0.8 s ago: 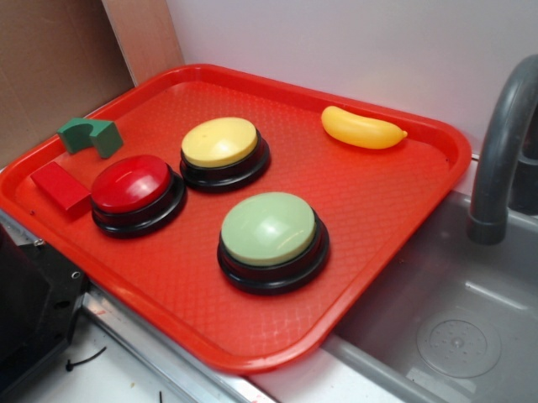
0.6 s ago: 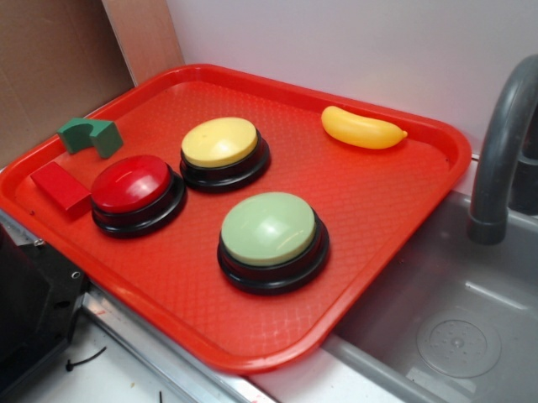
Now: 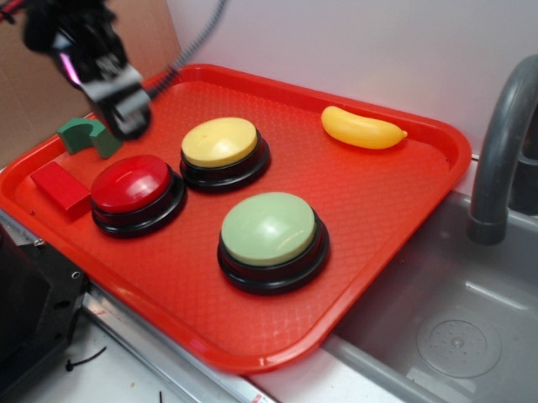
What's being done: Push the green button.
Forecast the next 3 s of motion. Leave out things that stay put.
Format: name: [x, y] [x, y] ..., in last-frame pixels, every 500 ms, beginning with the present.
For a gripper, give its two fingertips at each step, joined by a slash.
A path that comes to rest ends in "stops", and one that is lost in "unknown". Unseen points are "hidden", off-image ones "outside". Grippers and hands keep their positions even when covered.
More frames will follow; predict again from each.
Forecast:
green button with black base: [273, 243] [272, 243] [269, 244] [265, 246] stops
robot's right gripper: [97, 90]/[128, 126] [229, 184]/[254, 237] [298, 201]/[326, 251] [278, 190]/[308, 242] [244, 132]/[281, 176] [227, 112]/[267, 150] [215, 88]/[262, 120]

